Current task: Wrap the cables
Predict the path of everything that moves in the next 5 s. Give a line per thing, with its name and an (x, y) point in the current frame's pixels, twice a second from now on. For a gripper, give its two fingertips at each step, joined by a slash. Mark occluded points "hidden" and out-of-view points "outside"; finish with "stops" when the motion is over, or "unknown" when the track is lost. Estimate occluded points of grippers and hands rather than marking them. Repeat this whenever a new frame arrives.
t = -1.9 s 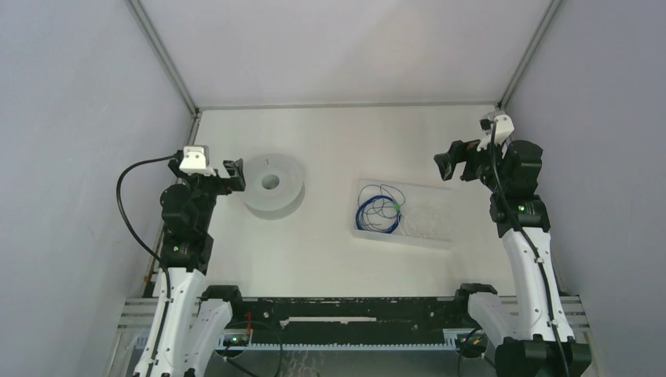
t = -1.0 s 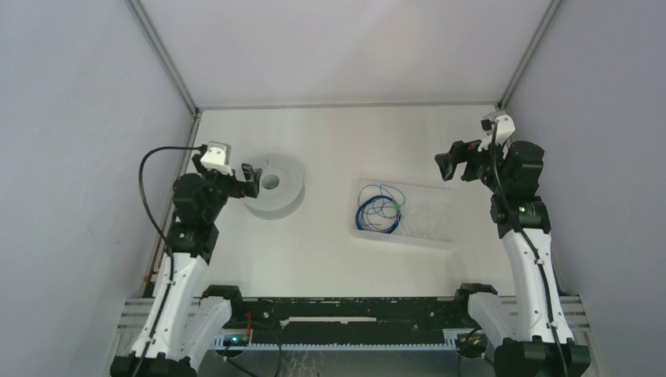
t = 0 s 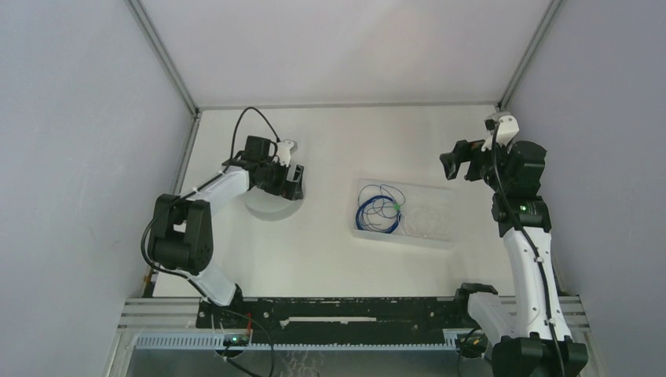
translucent grey spool: (274, 186) (284, 201) (295, 215) (300, 222) stops
clear plastic tray: (404, 212) (404, 212) (404, 212) (407, 207) (411, 198) (415, 194) (412, 178) (410, 171) stops
coiled blue cable: (379, 211) (379, 211) (379, 211) (381, 208) (385, 202) (389, 199) (387, 179) (386, 170) stops
thin white cable: (425, 218) (425, 218) (425, 218) (428, 210) (433, 198) (437, 194) (433, 182) (431, 176) (431, 176) (431, 176) (431, 166)
robot's left gripper: (281, 189)/(302, 196) (292, 214)/(309, 227) (306, 224)/(317, 245) (303, 218)/(314, 241) (295, 210)/(309, 235) (293, 208)/(307, 232) (290, 203)/(306, 227) (290, 206)/(306, 228) (289, 202)/(305, 225) stops
robot's right gripper: (442, 155)/(472, 150) (446, 186)/(474, 182) (435, 201)/(459, 193) (435, 186)/(456, 179) (441, 167)/(455, 163) (453, 167)/(455, 167) (457, 160)/(457, 160) (449, 156)/(468, 157) (439, 161)/(461, 157) (427, 182)/(444, 175) (438, 171)/(438, 171)

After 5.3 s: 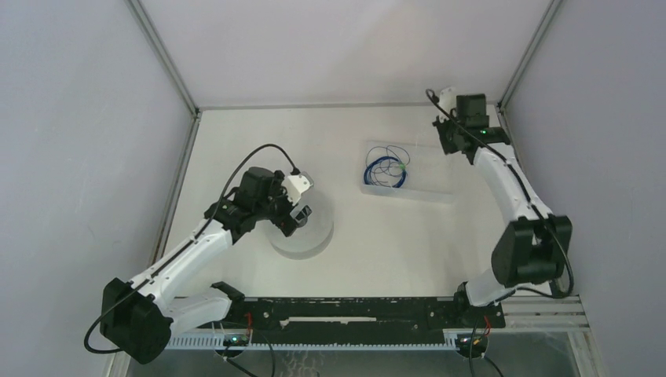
thin white cable: (431, 158) (428, 126) (405, 175) (391, 233) (383, 249) (383, 249) (384, 248) (383, 246) (378, 240) stops
robot's left gripper: (286, 198)/(303, 221) (268, 182)/(291, 201) (268, 181)/(290, 201) (271, 182)/(293, 203) (271, 186)/(292, 206) (271, 185)/(292, 206) (271, 185)/(292, 205) (271, 185)/(292, 206) (268, 183)/(290, 203) (266, 183)/(288, 203) (270, 188)/(291, 209)
robot's right gripper: (445, 143)/(445, 143) (451, 108)/(451, 108) (417, 146)/(417, 146) (401, 205)/(401, 205) (394, 227)/(405, 209) (392, 192)/(405, 179) (386, 189)/(394, 181) (388, 188)/(388, 188) (386, 162)/(386, 162) (386, 185)/(386, 185) (379, 208)/(379, 208)

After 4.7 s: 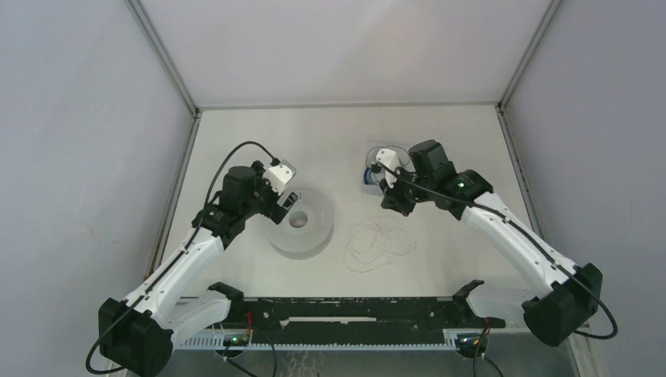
robot's left gripper: (267, 183)/(289, 203) (271, 189)/(291, 211) (284, 201)/(298, 226) (295, 224)/(301, 252) (301, 229)/(303, 258) (300, 220)/(304, 250) (295, 214)/(302, 244) (294, 213)/(302, 243) (295, 215)/(302, 244) (311, 188)/(317, 219) (332, 190)/(333, 218)
robot's right gripper: (382, 205)/(382, 205) (381, 204)/(381, 204) (374, 186)/(374, 186) (381, 203)/(381, 202) (380, 207)/(386, 200) (364, 214)/(369, 205) (360, 221)/(367, 212) (364, 219)/(368, 216) (362, 209)/(362, 209) (360, 177)/(360, 177) (362, 195)/(362, 195)

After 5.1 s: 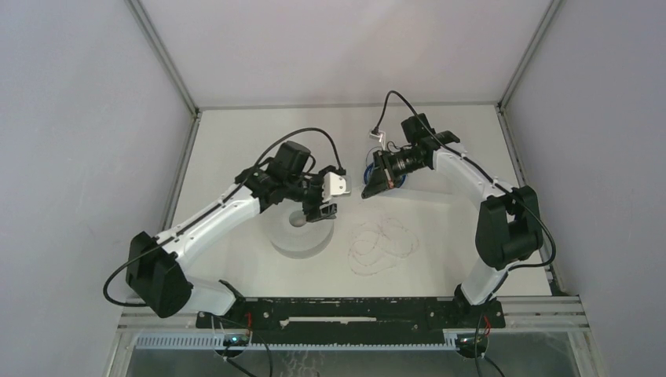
robot's left gripper: (336, 195)/(336, 217) (343, 203)/(343, 203) (355, 179)/(355, 179) (343, 155)/(343, 155) (337, 177)/(339, 177) (325, 167)/(334, 171) (333, 156)/(341, 174) (360, 184)/(360, 199) (368, 194)/(368, 194) (362, 150)/(362, 150) (359, 127)/(359, 127)
robot's right gripper: (362, 196)/(362, 196) (366, 205)/(366, 205) (366, 207)/(366, 207) (381, 207)/(381, 207) (384, 200)/(384, 200) (383, 200)/(383, 200) (379, 202)/(379, 202) (376, 204)/(376, 204) (375, 200)/(375, 200) (384, 159)/(393, 150) (366, 140)/(376, 133)

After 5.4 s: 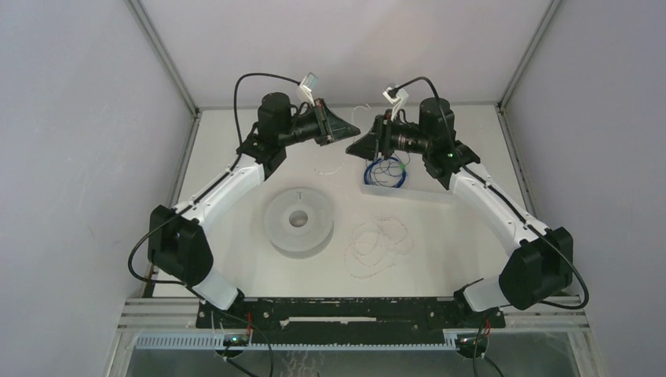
thin white cable: (376, 234) (376, 234) (376, 234) (375, 233) (373, 232) (361, 227) (340, 217) (333, 211) (312, 189) (279, 166) (267, 174)
robot's left gripper: (360, 131)/(360, 131) (360, 133)/(360, 133) (358, 133)/(358, 133) (356, 129)/(356, 129) (353, 134)/(353, 134) (268, 62)/(268, 62) (231, 53)/(231, 53) (241, 63)/(241, 63) (215, 56)/(215, 56) (184, 64)/(184, 64) (211, 93)/(211, 93)
robot's right gripper: (347, 149)/(354, 145) (346, 148)/(349, 146) (345, 150)/(348, 148) (340, 151)/(343, 149) (344, 152)/(348, 149) (360, 172)/(365, 163) (370, 219)/(380, 203) (364, 232)/(373, 217) (338, 179)/(338, 179) (308, 172)/(321, 159) (309, 201)/(318, 180)

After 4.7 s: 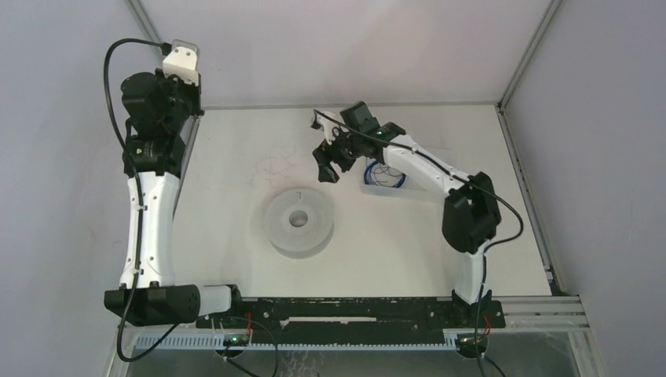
translucent grey spool: (300, 222) (300, 222) (300, 222) (310, 219) (321, 216) (331, 212) (336, 205) (340, 202) (345, 198) (349, 195) (354, 194)
thin white cable: (270, 173) (264, 175) (264, 175) (266, 175) (269, 174) (272, 177) (278, 191) (281, 199) (282, 200) stops
robot's left gripper: (196, 81)/(196, 81) (220, 102)/(220, 102) (225, 113)/(225, 113) (230, 117)/(230, 117) (248, 120)/(248, 120) (277, 145)/(277, 145) (300, 172)/(300, 172) (309, 180)/(309, 180) (311, 181)/(311, 181) (313, 181)/(313, 181) (324, 169)/(324, 169)
robot's right gripper: (319, 180)/(331, 163) (295, 236)/(301, 213) (295, 251)/(299, 226) (297, 250)/(300, 229) (322, 197)/(328, 186) (329, 205)/(331, 205) (336, 201)/(339, 201) (339, 200)/(342, 198) (346, 196)/(350, 195) (354, 190)/(359, 190) (359, 190)/(366, 188)

